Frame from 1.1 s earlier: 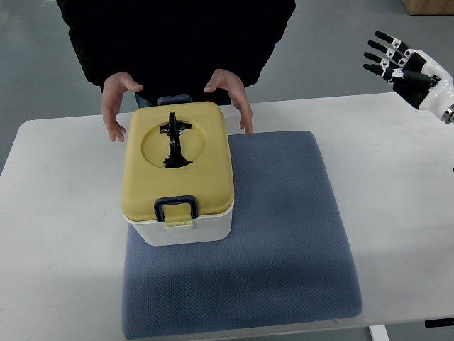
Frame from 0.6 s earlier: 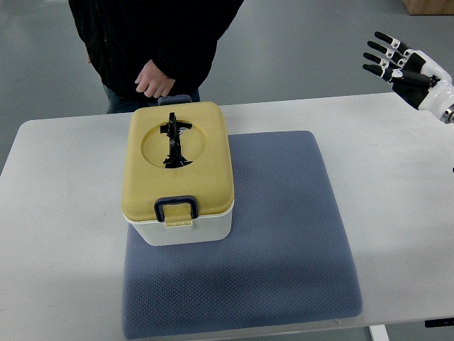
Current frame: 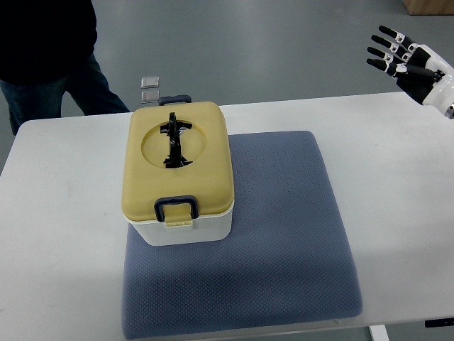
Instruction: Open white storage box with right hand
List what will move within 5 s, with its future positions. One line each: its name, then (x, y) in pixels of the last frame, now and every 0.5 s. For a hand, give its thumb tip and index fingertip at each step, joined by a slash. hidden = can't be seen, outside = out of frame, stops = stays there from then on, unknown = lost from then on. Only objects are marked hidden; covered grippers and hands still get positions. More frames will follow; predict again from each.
white and black robot hand: (388, 70)/(379, 28) (391, 66)/(383, 24) (394, 59)/(385, 16) (362, 17)/(363, 0) (294, 37)/(260, 0) (227, 82)/(162, 36) (195, 115)/(124, 86) (189, 130)/(132, 118) (187, 134)/(146, 130) (185, 137)/(153, 137) (182, 137)/(166, 141)

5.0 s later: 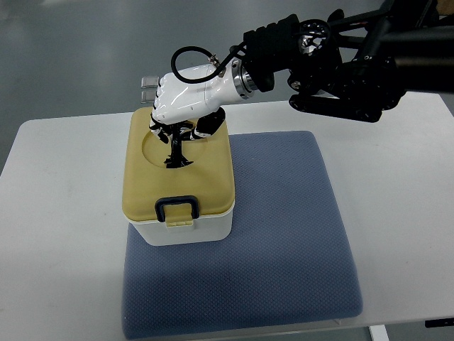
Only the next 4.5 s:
yellow lid with black handle: (178, 160) (212, 136) (246, 112) (273, 101) (272, 144) (269, 180) (262, 185) stops
white storage box: (179, 178) (179, 178) (179, 178) (177, 179) (167, 181) (158, 183) (154, 184) stops
white and black robot hand: (182, 137)/(166, 141) (221, 112)/(206, 114) (260, 87)/(246, 87) (291, 76)/(277, 74) (288, 120)/(273, 119) (284, 158)/(265, 154) (280, 166)/(248, 151) (294, 100)/(267, 69) (327, 58)/(321, 17) (352, 58)/(355, 20)

